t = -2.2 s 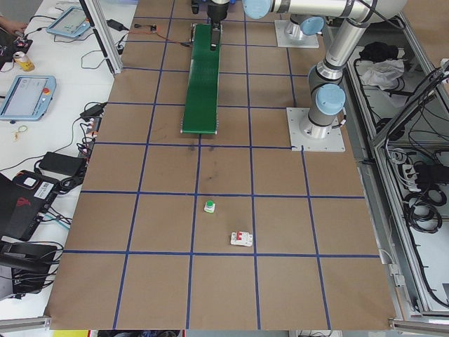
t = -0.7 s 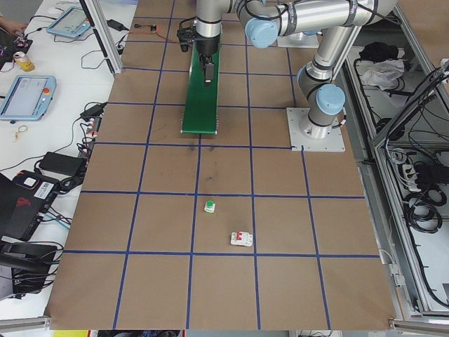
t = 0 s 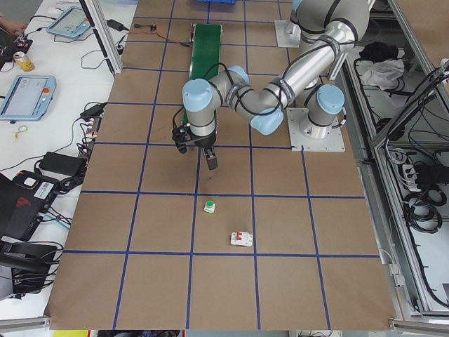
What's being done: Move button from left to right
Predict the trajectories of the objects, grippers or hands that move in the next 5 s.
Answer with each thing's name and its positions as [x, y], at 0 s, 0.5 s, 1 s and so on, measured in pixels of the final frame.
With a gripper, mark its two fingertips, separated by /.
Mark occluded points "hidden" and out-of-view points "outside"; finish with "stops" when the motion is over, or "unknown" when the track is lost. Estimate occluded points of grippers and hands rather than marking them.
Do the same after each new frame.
green push button with white base: [210, 206] [210, 206] [210, 206] [210, 206] [210, 206] [210, 206] [210, 206] [210, 206] [207, 192] [199, 149] [197, 116]
right gripper: [213, 169]/[213, 164] [206, 186]/[206, 182] [199, 203]/[200, 199] [194, 216]/[196, 212] [195, 219]/[199, 215] [197, 221]/[202, 216] [200, 219]/[204, 215] [202, 217]/[207, 213] [202, 200]/[207, 196] [197, 154]/[200, 149] [197, 118]/[199, 114]

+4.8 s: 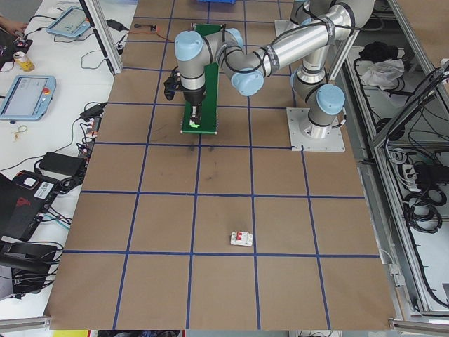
green push button with white base: [194, 122] [202, 106] [207, 101] [209, 106] [205, 107] [203, 104] [201, 98] [201, 91] [201, 83] [202, 76] [203, 69]
right gripper: [194, 124]/[196, 120] [202, 109]/[203, 104] [207, 104]/[208, 100] [209, 109]/[210, 105] [205, 109]/[206, 105] [201, 107]/[201, 102] [196, 102]/[196, 97] [194, 87]/[194, 82] [195, 65]/[195, 60] [199, 44]/[200, 40] [201, 36]/[202, 31]

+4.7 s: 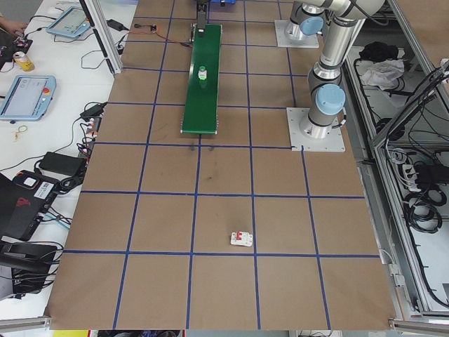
green push button with white base: [202, 73] [203, 66] [204, 59] [204, 53] [205, 47] [206, 40] [206, 36] [203, 28] [196, 15] hidden hidden
right gripper: [201, 36]/[201, 32] [202, 35]/[202, 31] [202, 34]/[203, 29] [203, 32]/[203, 28] [202, 31]/[203, 27] [202, 29]/[203, 25] [203, 28]/[204, 24] [203, 26]/[204, 22] stops
left gripper: outside outside [203, 22]/[203, 18] [202, 23]/[202, 18] [201, 24]/[201, 20] [201, 26]/[201, 22] [203, 32]/[204, 27] [202, 30]/[203, 26] [195, 17]/[196, 13] outside outside

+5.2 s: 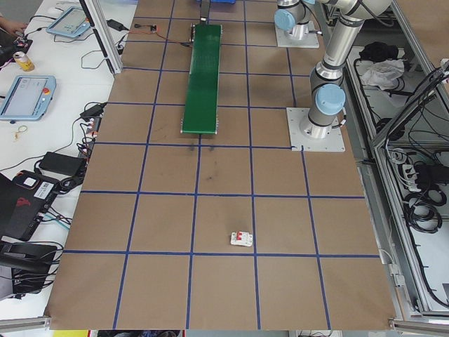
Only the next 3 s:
right gripper: [203, 23]/[204, 19] [204, 23]/[205, 19] [204, 25]/[205, 20] [203, 30]/[204, 25] [204, 31]/[205, 27] [209, 28]/[210, 24] [210, 32]/[211, 27]

